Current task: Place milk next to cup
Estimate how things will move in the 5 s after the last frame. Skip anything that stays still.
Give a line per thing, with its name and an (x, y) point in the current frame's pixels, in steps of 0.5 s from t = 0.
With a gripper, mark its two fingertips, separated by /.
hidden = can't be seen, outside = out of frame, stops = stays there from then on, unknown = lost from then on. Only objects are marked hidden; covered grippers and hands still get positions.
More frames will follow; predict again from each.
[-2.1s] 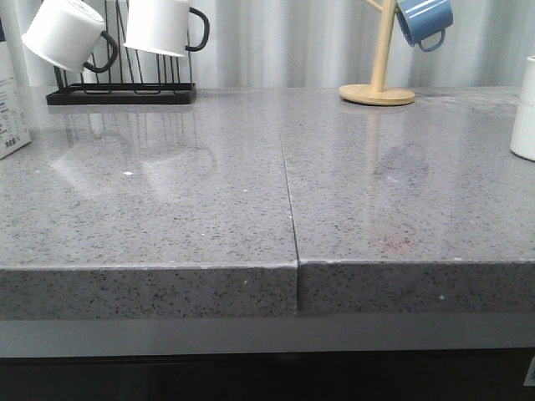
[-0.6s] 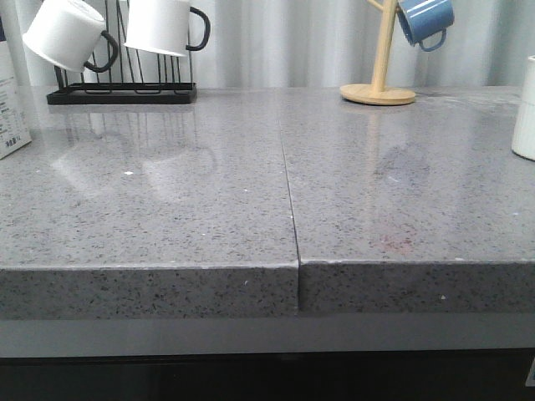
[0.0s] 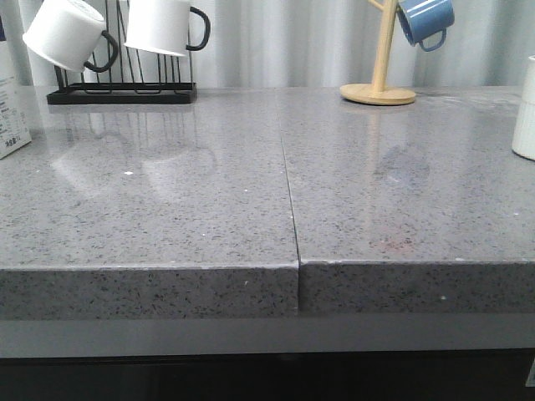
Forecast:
white HOME mug: (533, 109) (533, 109) (533, 108) (533, 107) (533, 102) (489, 84) (405, 72) (353, 78) (324, 89) (295, 100) (289, 102)
robot's right gripper: outside outside outside outside outside outside (447, 66)/(451, 66) (351, 75)/(355, 75) (328, 97)/(332, 97) (323, 107)/(350, 106) (404, 51)/(437, 53)

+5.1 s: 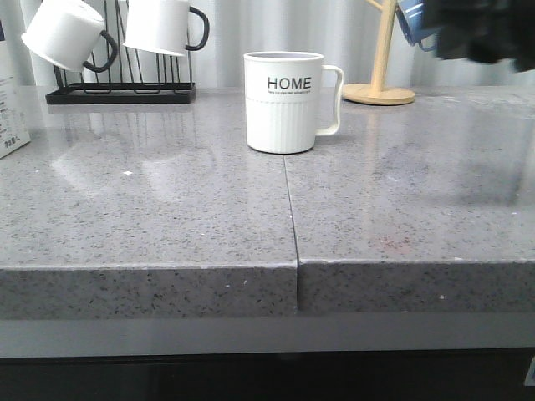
robot's right gripper: (439, 41)/(473, 43) outside outside stops

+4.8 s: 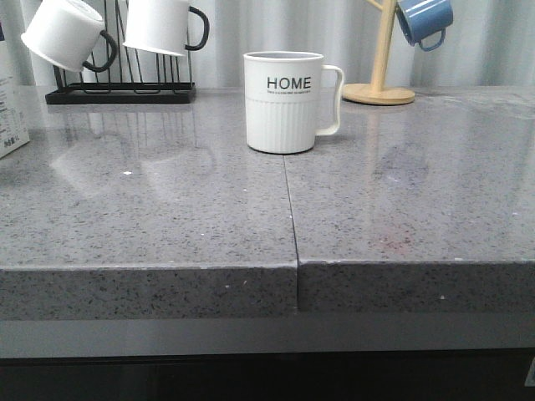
blue and white milk carton: (0, 79) (0, 79) (0, 78) (11, 69) (22, 60) (126, 39) (179, 59) (186, 71) (189, 76) stops
robot's left gripper: outside outside outside outside outside outside (170, 10)/outside (175, 19)/(209, 2) (167, 38)/(225, 9) (136, 33)/outside outside

